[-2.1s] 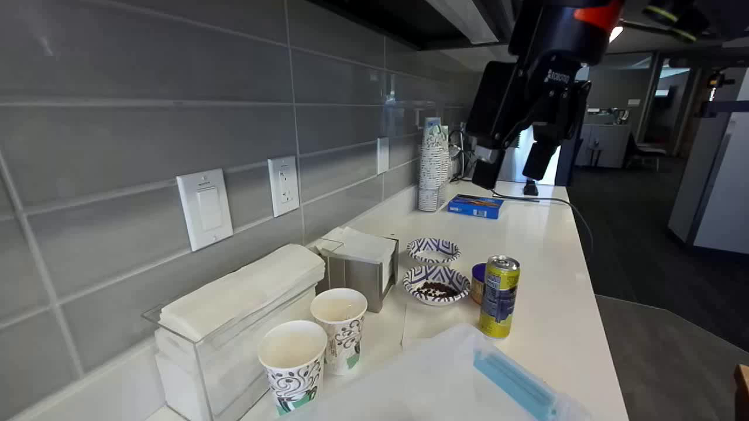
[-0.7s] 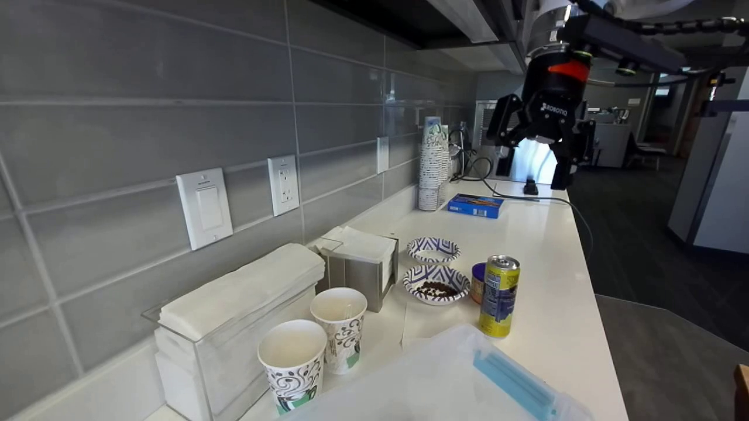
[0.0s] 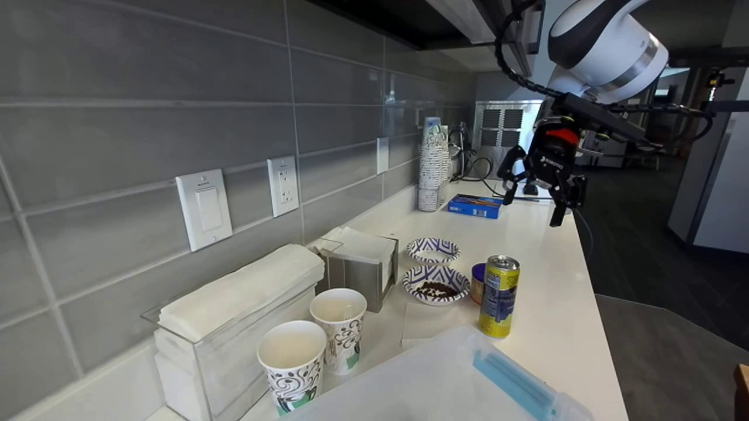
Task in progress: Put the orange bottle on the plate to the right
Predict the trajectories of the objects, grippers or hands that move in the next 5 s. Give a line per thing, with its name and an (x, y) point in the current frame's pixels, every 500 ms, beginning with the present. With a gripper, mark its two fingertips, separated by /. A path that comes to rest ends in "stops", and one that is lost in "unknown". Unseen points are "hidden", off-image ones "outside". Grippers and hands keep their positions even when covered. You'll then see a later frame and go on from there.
gripper: (555, 228)/(510, 208) (547, 239)/(508, 223) (539, 247)/(500, 233) (530, 250)/(492, 235) (519, 268)/(483, 252) (514, 279)/(477, 264) (513, 287)/(475, 274) (514, 292)/(475, 279) (515, 295)/(476, 283) (519, 297)/(478, 287) (517, 300)/(478, 290)

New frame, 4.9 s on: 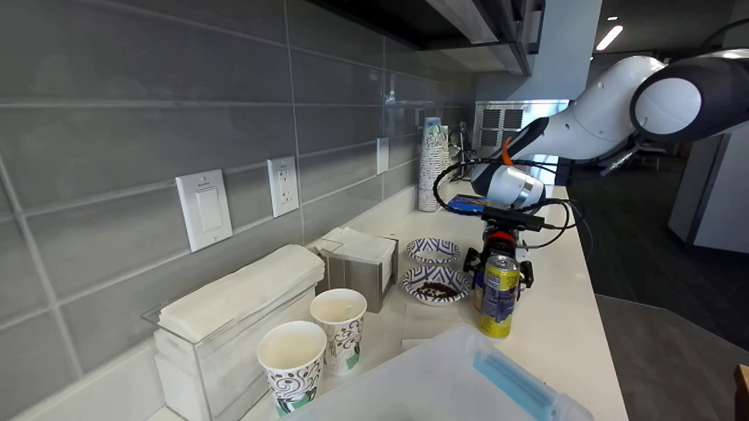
orange jar with purple lid: (491, 288) (494, 285) (510, 264) (496, 241) (475, 239) (453, 238) (431, 237) (432, 241) (434, 245) stops
gripper: (517, 300)/(478, 290) (518, 295)/(480, 286) (531, 270)/(493, 261) (517, 249)/(484, 238) (475, 236)/(453, 222) (449, 239)/(431, 223) (443, 248)/(425, 231) (446, 252)/(428, 236) (446, 255)/(429, 239) (448, 255)/(430, 238) (449, 244)/(430, 225)

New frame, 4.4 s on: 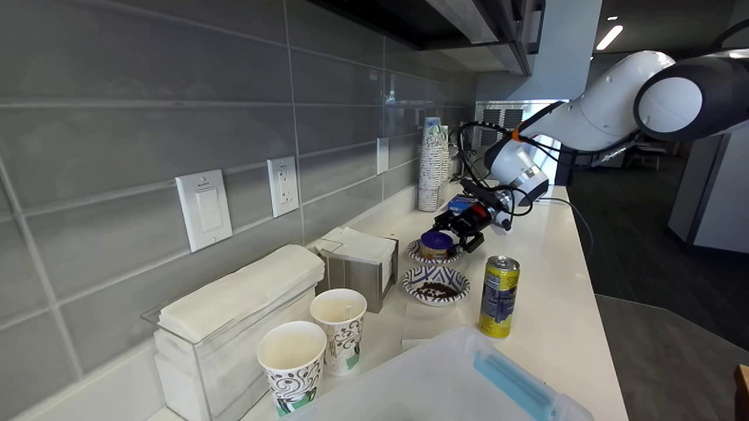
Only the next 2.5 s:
gripper: (448, 256)/(430, 238) (449, 247)/(430, 229) (463, 245)/(438, 227) (495, 230)/(464, 212) (532, 213)/(499, 196) (561, 196)/(531, 189)

